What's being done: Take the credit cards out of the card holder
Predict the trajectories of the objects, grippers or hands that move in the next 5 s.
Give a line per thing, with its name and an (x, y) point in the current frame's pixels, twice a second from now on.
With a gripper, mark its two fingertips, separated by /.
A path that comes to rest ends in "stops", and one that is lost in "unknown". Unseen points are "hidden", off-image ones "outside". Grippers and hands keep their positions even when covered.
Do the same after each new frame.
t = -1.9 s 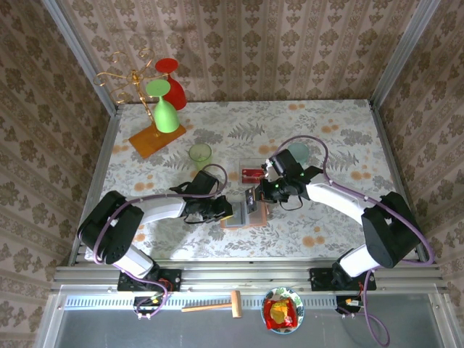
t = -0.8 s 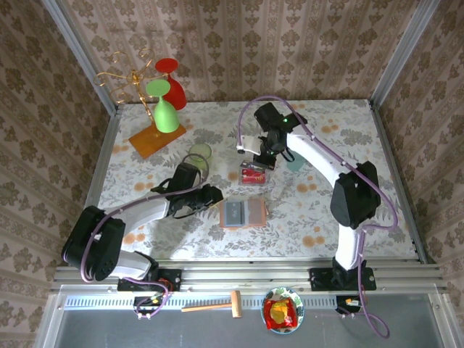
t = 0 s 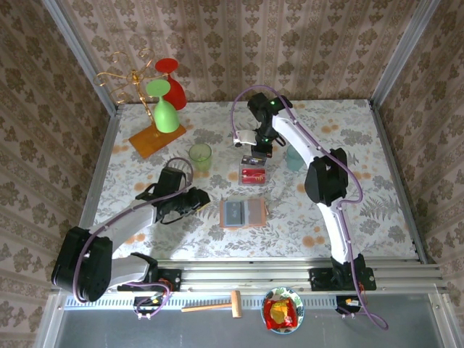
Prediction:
robot's left gripper: (206, 203)/(210, 201) (204, 204)/(208, 201) (203, 205)/(207, 202) (204, 205)/(207, 202) (209, 206)/(213, 203) (219, 207)/(223, 205) (221, 207)/(224, 205) (223, 213)/(224, 212) (222, 217)/(222, 217) stops
robot's right gripper: (256, 157)/(256, 157) (257, 162)/(257, 161) (256, 166)/(256, 164) (254, 167)/(255, 161) (254, 162)/(256, 155) (253, 162)/(258, 158) (251, 168)/(254, 168) (241, 186)/(245, 186) (239, 198)/(243, 198) (234, 206)/(240, 208) (233, 211)/(239, 213)

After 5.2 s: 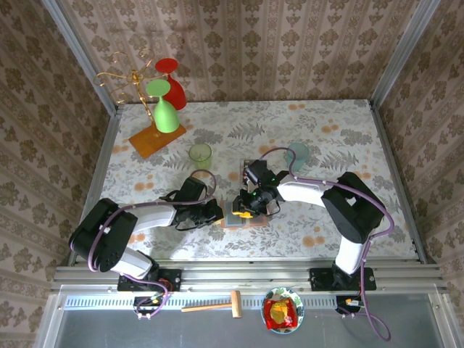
robot's left gripper: (223, 217)/(223, 217) (223, 217)/(223, 217) (223, 217)/(223, 217) (222, 217)/(223, 217) (227, 206)/(231, 204) (228, 213)/(233, 210) (231, 212)/(235, 210) (235, 209)/(238, 207) (241, 201)/(247, 199) (248, 205)/(256, 201) (253, 205)/(261, 201)
robot's right gripper: (234, 213)/(240, 215) (235, 213)/(241, 215) (238, 213)/(244, 215) (240, 213)/(245, 215) (242, 213)/(245, 214) (243, 212)/(245, 213) (242, 212)/(245, 213) (242, 208)/(246, 210) (252, 200)/(257, 202) (266, 196)/(271, 198) (269, 197)/(275, 200)

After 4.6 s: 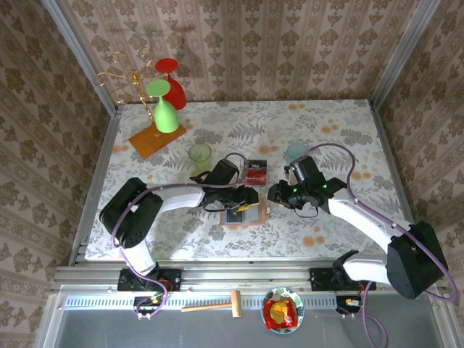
robot's left gripper: (250, 205)/(258, 202) (253, 205)/(261, 201) (246, 205)/(254, 201) (235, 209)/(240, 206) (229, 211)/(232, 209) (227, 212)/(229, 211) (226, 213)/(229, 212) (226, 213)/(229, 212) (226, 213)/(229, 212) stops
robot's right gripper: (268, 197)/(273, 199) (269, 197)/(274, 199) (263, 200)/(268, 203) (247, 203)/(252, 205) (241, 207)/(244, 208) (238, 208)/(242, 210) (238, 210)/(242, 211) (238, 210)/(240, 211) (236, 209)/(241, 211) (239, 210)/(245, 211) (239, 206)/(245, 207)

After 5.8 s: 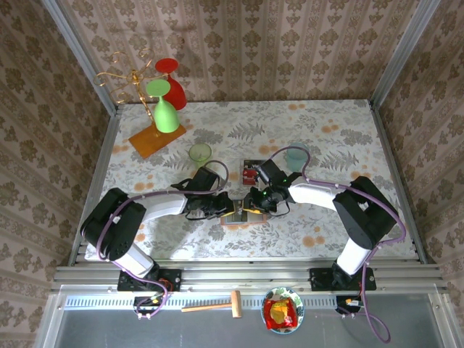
black VIP card: (239, 210) (239, 211) (239, 211) (239, 211) (240, 211) (244, 210) (249, 209) (249, 209) (251, 208) (256, 205) (261, 202)
robot's right gripper: (245, 208)/(251, 209) (244, 208)/(249, 210) (244, 210)/(249, 211) (244, 210)/(247, 211) (245, 210)/(247, 211) (251, 209)/(252, 210) (255, 207)/(256, 208) (250, 207)/(253, 207) (251, 209)/(252, 209) (253, 205)/(253, 205) (262, 202)/(262, 201)

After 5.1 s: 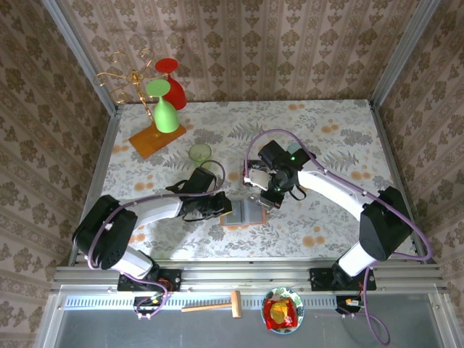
black VIP card: (262, 202) (261, 183) (259, 165) (257, 163) (254, 164) stops
robot's left gripper: (230, 210)/(232, 209) (225, 207)/(226, 206) (219, 202)/(221, 201) (217, 202)/(218, 201) (215, 203)/(216, 202) (215, 203)/(217, 202) (220, 203)/(221, 202) (224, 206)/(225, 205) (223, 211)/(224, 210) stops
robot's right gripper: (264, 201)/(264, 201) (263, 183)/(263, 182) (263, 161)/(263, 161) (258, 156)/(258, 156) (259, 162)/(259, 160) (259, 162)/(259, 159) (257, 165)/(259, 162) (252, 174)/(256, 172) (246, 187)/(249, 186) (246, 193)/(249, 193) (243, 199)/(247, 200)

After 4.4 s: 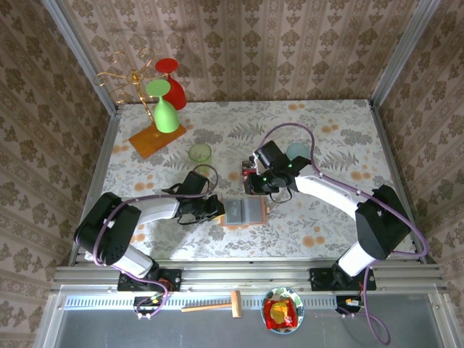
robot's left gripper: (223, 214)/(224, 213) (222, 212)/(224, 211) (221, 213)/(222, 212) (221, 214)/(222, 213) (221, 214)/(222, 213) (221, 214)/(222, 213) (221, 214)/(222, 213) (221, 214)/(222, 214) (220, 213)/(221, 212) (225, 205)/(230, 203) (228, 208)/(234, 206)
robot's right gripper: (246, 190)/(249, 190) (244, 198)/(248, 199) (241, 200)/(245, 201) (238, 203)/(243, 204) (234, 209)/(239, 211) (233, 211)/(239, 213) (235, 211)/(241, 213) (237, 211)/(243, 213) stops

